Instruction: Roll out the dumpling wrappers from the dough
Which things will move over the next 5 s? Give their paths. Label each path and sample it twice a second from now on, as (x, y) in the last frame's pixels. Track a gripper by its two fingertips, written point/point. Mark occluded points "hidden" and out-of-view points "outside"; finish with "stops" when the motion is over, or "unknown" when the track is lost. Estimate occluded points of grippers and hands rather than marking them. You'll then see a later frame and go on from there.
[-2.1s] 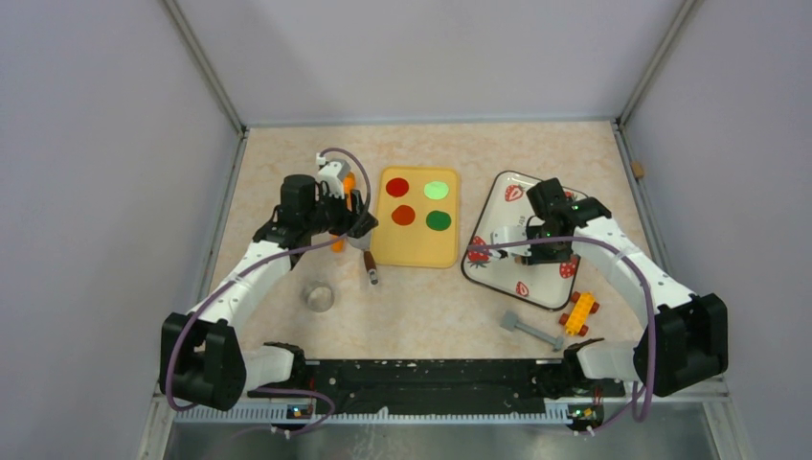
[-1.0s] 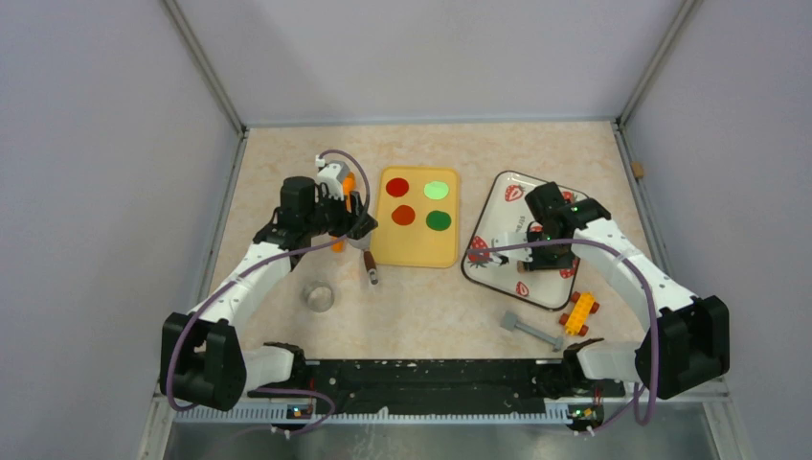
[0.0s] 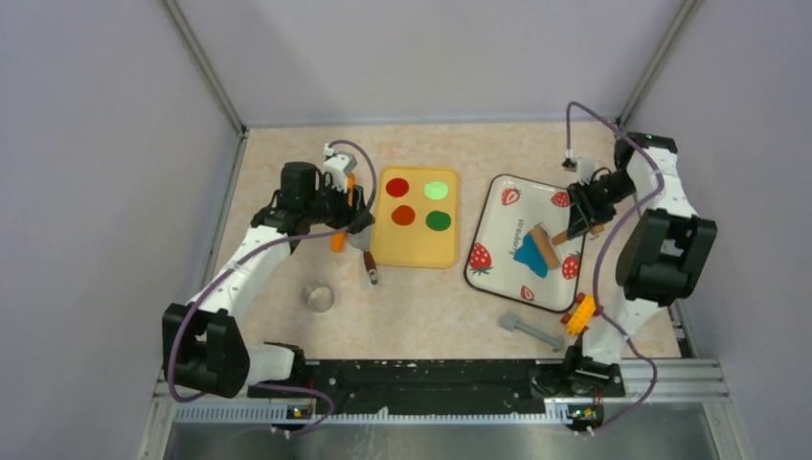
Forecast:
wooden double-ended roller: (567, 236) (565, 242) (560, 245) (549, 249) (536, 253) (536, 249) (537, 246) (539, 245) (537, 249) (523, 250) (523, 237)
strawberry-print tray: (527, 243) (527, 243) (523, 243) (515, 245) (503, 249) stops
blue dough: (532, 255) (532, 255) (528, 256) (520, 258) (508, 262) stops
robot's left gripper: (356, 212)/(373, 219) (353, 214)/(371, 222) (351, 214)/(369, 221) (345, 216)/(364, 223) (344, 217)/(362, 223) (367, 224)/(383, 232) (423, 238)/(438, 246) (437, 249)/(451, 253) (447, 253)/(448, 253) stops
robot's right gripper: (570, 237)/(576, 235) (565, 243)/(571, 245) (563, 248)/(570, 251) (552, 252)/(558, 259) (540, 254)/(546, 260) (538, 238)/(543, 241) (547, 230)/(551, 232) (540, 243)/(544, 246) (538, 249)/(543, 253) (525, 252)/(530, 256) (520, 244)/(524, 248)

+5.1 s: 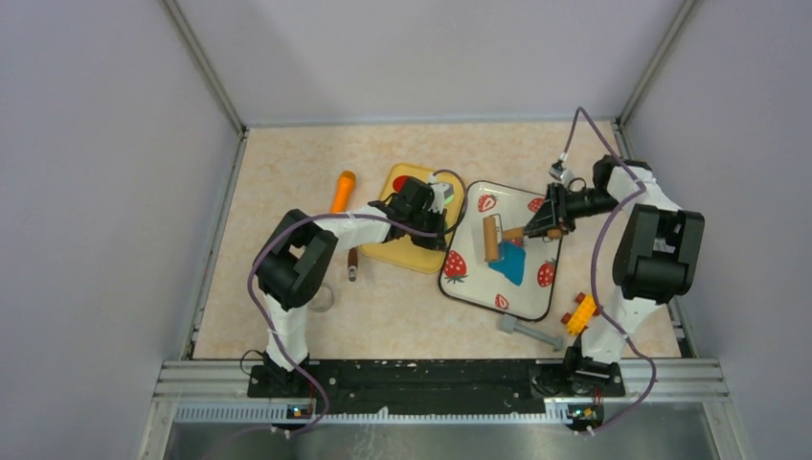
wooden double-ended roller: (523, 234) (539, 245) (534, 248) (523, 244) (521, 242) (543, 240) (543, 246) (534, 244) (515, 240) (526, 236) (537, 248)
robot's right gripper: (524, 233)/(527, 236) (540, 243)/(544, 248) (539, 248)/(543, 254) (526, 246)/(531, 252) (517, 240)/(521, 245) (549, 241)/(553, 247) (547, 247)/(551, 254) (540, 246)/(544, 252) (517, 241)/(522, 246) (530, 233)/(534, 237) (540, 248)/(545, 253)

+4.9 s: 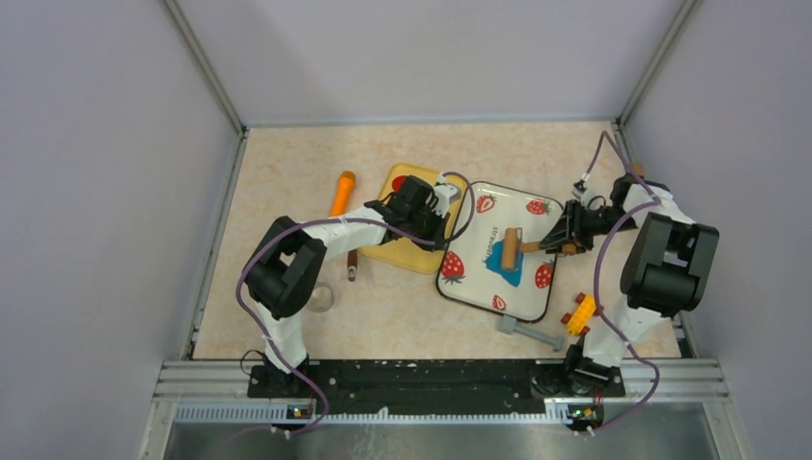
wooden double-ended roller: (539, 248) (523, 249) (509, 249) (515, 245) (522, 245) (525, 248) (536, 251) (550, 250) (553, 245) (548, 246) (542, 247)
robot's left gripper: (445, 248)/(445, 248) (445, 248)/(445, 248) (442, 238)/(450, 247) (486, 232)/(487, 256) (501, 230)/(502, 251) (517, 244)/(518, 257) (527, 252)/(529, 259) (544, 252)/(545, 259) (553, 247)/(554, 253) (536, 246)/(537, 252) (549, 250)/(550, 257)
robot's right gripper: (541, 248)/(546, 252) (526, 250)/(530, 256) (510, 249)/(514, 253) (516, 244)/(520, 247) (522, 242)/(525, 245) (526, 242)/(530, 245) (537, 249)/(543, 251) (549, 248)/(556, 250) (557, 242)/(564, 243) (543, 242)/(550, 244) (553, 245)/(560, 246)

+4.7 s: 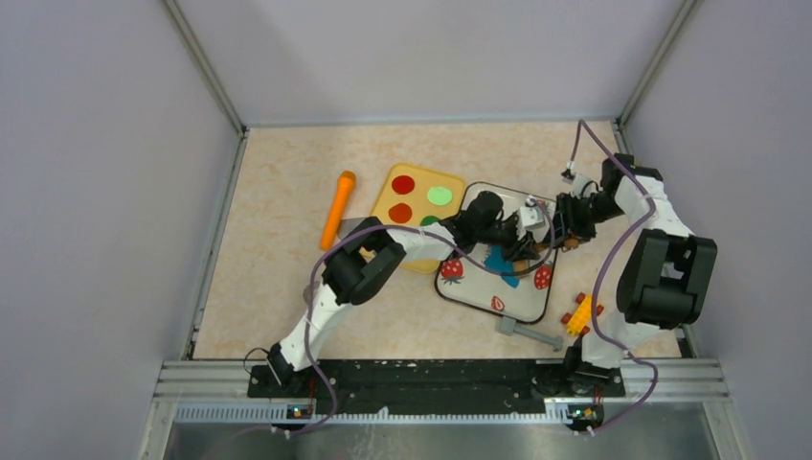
wooden double-ended roller: (544, 249) (539, 246) (534, 242) (542, 239) (552, 240) (548, 244) (529, 251) (509, 258) (522, 249) (517, 254) (516, 244)
robot's left gripper: (538, 249)/(539, 255) (552, 247)/(553, 254) (527, 239)/(529, 244) (537, 240)/(538, 246) (550, 240)/(551, 245) (546, 243)/(548, 248) (520, 251)/(523, 257) (499, 259)/(502, 265) (515, 244)/(518, 250) (511, 252)/(514, 258) (502, 243)/(505, 248)
robot's right gripper: (544, 245)/(551, 247) (555, 241)/(562, 242) (532, 234)/(538, 234) (541, 233)/(548, 235) (555, 233)/(561, 235) (550, 236)/(556, 236) (528, 247)/(533, 247) (506, 252)/(511, 253) (520, 239)/(525, 237) (518, 246)/(524, 246) (508, 235)/(513, 235)

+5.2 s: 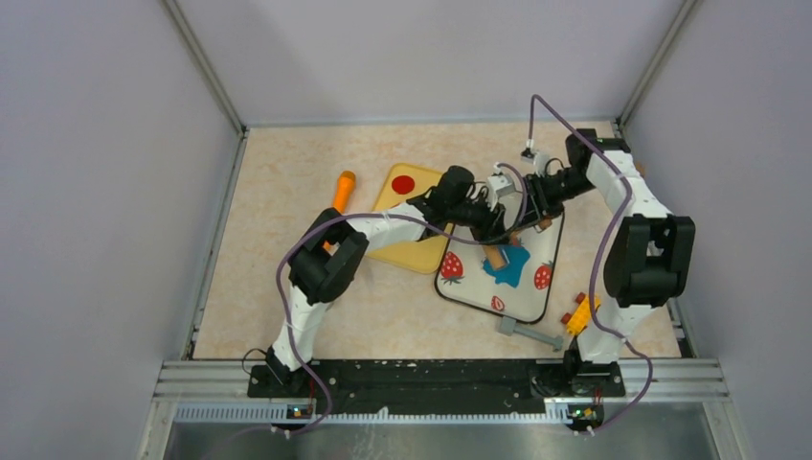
wooden double-ended roller: (518, 236) (524, 252) (503, 249) (479, 250) (426, 275) (399, 289) (394, 295) (389, 301) stops
metal ring cutter: (318, 297) hidden (318, 297) (318, 297) (318, 297) (318, 297) (318, 297) (318, 297) (318, 296) (320, 296) (349, 243)
robot's left gripper: (509, 235)/(512, 240) (517, 252)/(520, 257) (494, 251)/(497, 255) (482, 238)/(484, 244) (434, 256)/(435, 263) (380, 304)/(379, 311) (385, 286)/(384, 300) (313, 241)/(328, 253) (306, 279)/(314, 284) (309, 283)/(309, 283) (323, 235)/(323, 235)
robot's right gripper: (515, 229)/(520, 228) (526, 245)/(531, 246) (504, 243)/(509, 244) (496, 234)/(499, 237) (509, 223)/(519, 231) (530, 213)/(551, 208) (535, 206)/(559, 199) (542, 203)/(571, 196) (541, 204)/(568, 198) (540, 206)/(567, 200) (545, 209)/(572, 204)

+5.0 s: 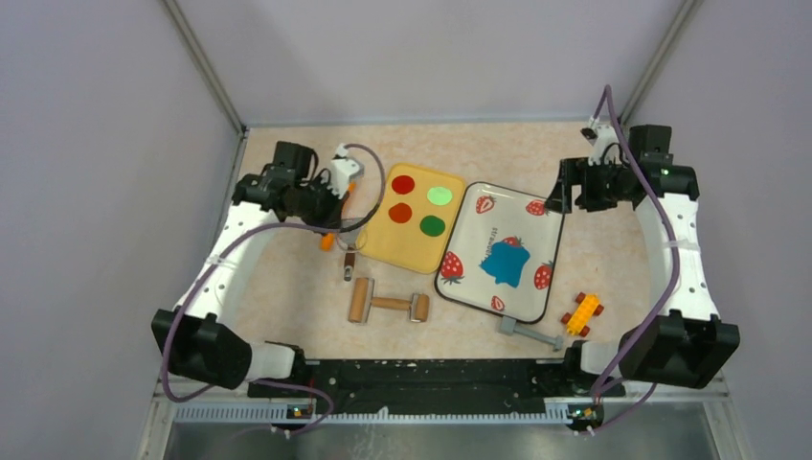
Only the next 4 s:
metal ring cutter: (351, 238) (467, 221) (511, 254) stops
robot's left gripper: (340, 228)/(340, 228) (454, 211)/(454, 211) (501, 245)/(501, 245) stops
robot's right gripper: (547, 205)/(575, 202) (540, 220)/(563, 223) (550, 241)/(568, 248) (536, 247)/(545, 252) (525, 250)/(534, 255) (521, 256)/(529, 260) (522, 262)/(524, 263) stops

